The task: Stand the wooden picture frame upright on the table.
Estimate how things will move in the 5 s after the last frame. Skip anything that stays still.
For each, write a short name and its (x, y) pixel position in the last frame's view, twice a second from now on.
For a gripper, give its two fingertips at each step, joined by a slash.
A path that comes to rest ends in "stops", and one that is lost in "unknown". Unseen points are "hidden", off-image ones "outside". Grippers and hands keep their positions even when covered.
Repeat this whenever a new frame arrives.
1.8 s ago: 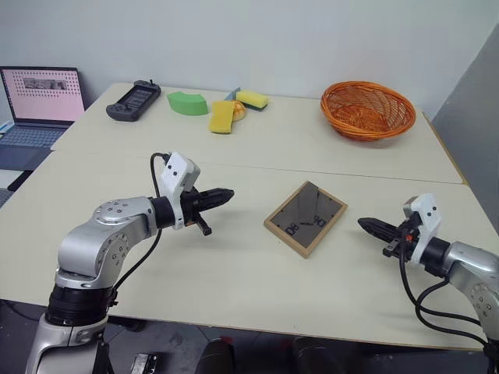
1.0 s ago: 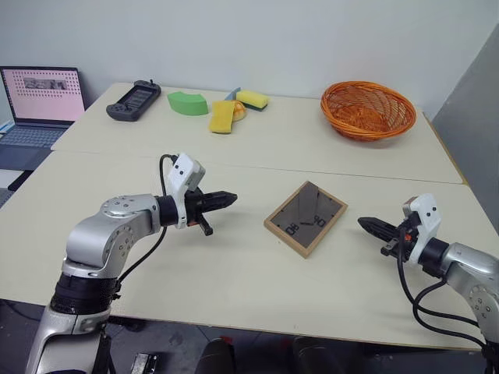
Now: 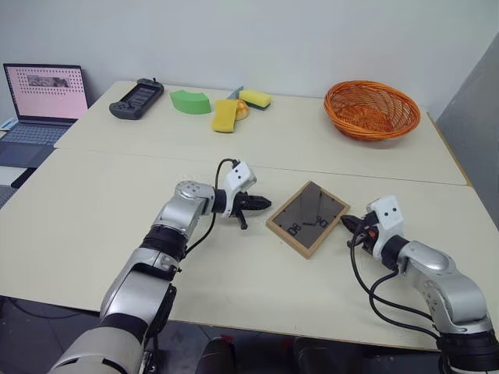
left gripper: (271, 203)/(271, 203) (278, 207)/(278, 206) (280, 214)/(279, 213) (274, 219)/(274, 217) (274, 210)/(273, 209) (274, 206)/(273, 205) (263, 220)/(262, 220) (262, 231)/(261, 233) (272, 229)/(270, 232) (279, 236)/(276, 240) (281, 240)/(276, 244)
right gripper: (341, 217)/(342, 216) (345, 220)/(346, 218) (334, 211)/(335, 210) (327, 207)/(329, 206) (333, 215)/(334, 214) (344, 230)/(346, 228) (352, 232)/(353, 231) (345, 230)/(347, 228) (339, 229)/(340, 227) (335, 225)/(337, 224) (329, 228)/(331, 226)

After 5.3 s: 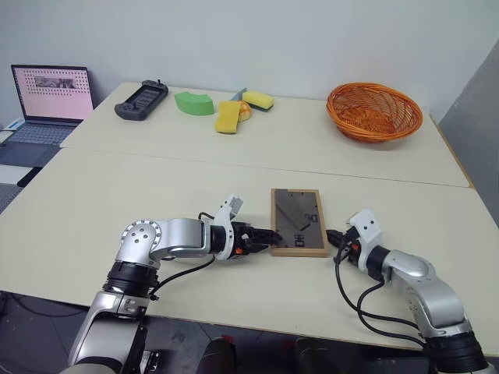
wooden picture frame: (299, 222) (294, 222) (293, 221) (290, 220) (283, 219) (280, 216) (282, 213) (278, 202) (268, 185) (292, 142) (298, 145)
left gripper: (282, 238)/(275, 243) (282, 237)/(274, 243) (281, 237)/(273, 244) (279, 237)/(271, 244) (277, 235)/(269, 243) (275, 231)/(267, 239) (273, 226)/(266, 234) (266, 216)/(261, 222) (255, 199)/(251, 203) (266, 171)/(260, 168) (270, 175)/(264, 168)
right gripper: (325, 232)/(327, 231) (321, 231)/(323, 229) (320, 230)/(322, 229) (317, 231)/(318, 230) (310, 234)/(311, 232) (305, 236)/(307, 235) (307, 238)/(308, 237) (316, 237)/(318, 236) (330, 235)/(331, 234) (334, 184)/(348, 175) (310, 139)/(327, 123)

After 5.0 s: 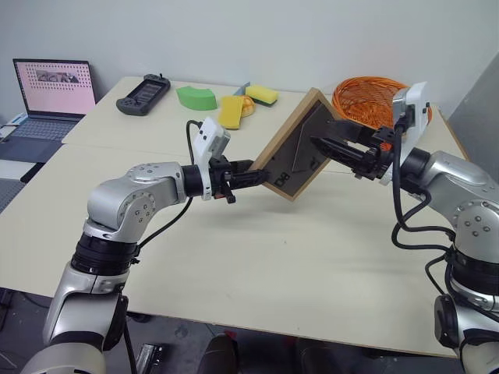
wooden picture frame: (298, 145) (300, 143) (302, 140) (301, 137) (299, 139) (284, 161) (292, 176) (294, 179) (296, 183) stops
left gripper: (270, 175)/(264, 168) (270, 173)/(264, 167) (271, 171)/(264, 165) (272, 167)/(265, 162) (271, 166)/(265, 164) (259, 179)/(255, 181) (267, 189)/(262, 192) (269, 194)/(265, 196) (272, 198)/(268, 200) stops
right gripper: (310, 139)/(327, 123) (303, 146)/(322, 131) (300, 150)/(321, 137) (312, 161)/(331, 146) (330, 170)/(348, 151) (348, 178)/(363, 155) (334, 196)/(343, 177) (329, 192)/(336, 172) (324, 189)/(328, 166) (321, 184)/(323, 161) (321, 186)/(322, 166)

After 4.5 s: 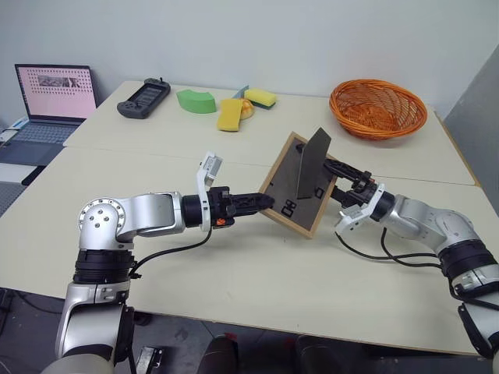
wooden picture frame: (298, 185) (300, 184) (301, 182) (302, 181) (298, 183) (278, 176) (252, 178) (253, 196) (254, 198) stops
left gripper: (274, 201)/(270, 203) (275, 199)/(270, 202) (276, 198)/(270, 201) (276, 194)/(269, 199) (265, 180)/(253, 189) (228, 175)/(215, 168) (230, 204)/(208, 182) (224, 209)/(202, 186) (219, 208)/(197, 184) (214, 207)/(192, 182) (212, 206)/(189, 182)
right gripper: (321, 184)/(323, 161) (321, 186)/(322, 166) (321, 188)/(321, 170) (321, 189)/(319, 174) (318, 190)/(315, 176) (295, 192)/(298, 176) (260, 201)/(271, 189) (256, 217)/(267, 206) (256, 221)/(268, 210) (256, 224)/(269, 214) (257, 228)/(269, 216)

